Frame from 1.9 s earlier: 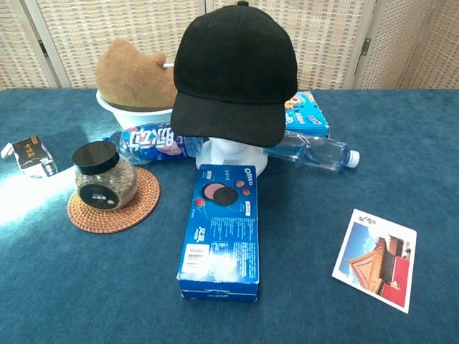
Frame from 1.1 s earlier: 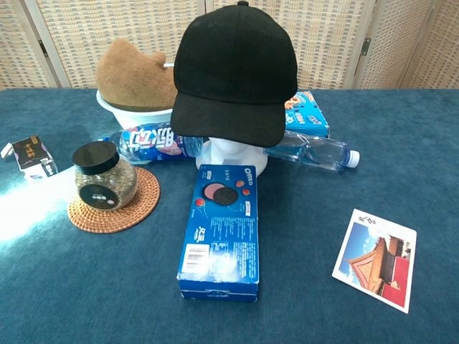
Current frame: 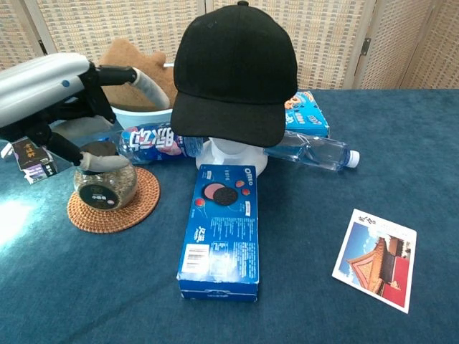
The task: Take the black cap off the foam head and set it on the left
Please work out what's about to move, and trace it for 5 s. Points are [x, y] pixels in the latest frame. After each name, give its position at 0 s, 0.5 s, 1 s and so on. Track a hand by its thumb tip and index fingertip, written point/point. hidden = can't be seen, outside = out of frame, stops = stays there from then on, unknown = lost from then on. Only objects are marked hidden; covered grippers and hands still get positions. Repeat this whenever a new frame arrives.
black baseball cap: [234, 75] [234, 75] [234, 75] [234, 75] [234, 70] [232, 65] [229, 55] [220, 39] [203, 22] [172, 4] [108, 11]
left robot hand: [128, 161]/[167, 106] [176, 156]/[209, 107] [202, 148]/[225, 105] [214, 145]/[233, 107] [213, 128]/[225, 102] [209, 110]/[214, 94] [190, 82]/[191, 71] [180, 28]/[177, 15] outside outside outside

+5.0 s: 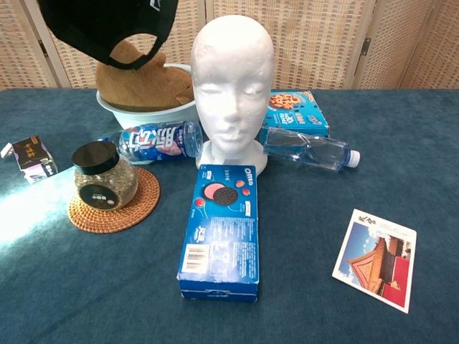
black baseball cap: [108, 11] [50, 14] [24, 26] [9, 42] [3, 76] [6, 120] [11, 125] [13, 130] [14, 138] [14, 148] [12, 165]
left robot hand: outside outside outside outside outside outside outside outside outside [7, 173]/[24, 143] [4, 190]/[17, 155]

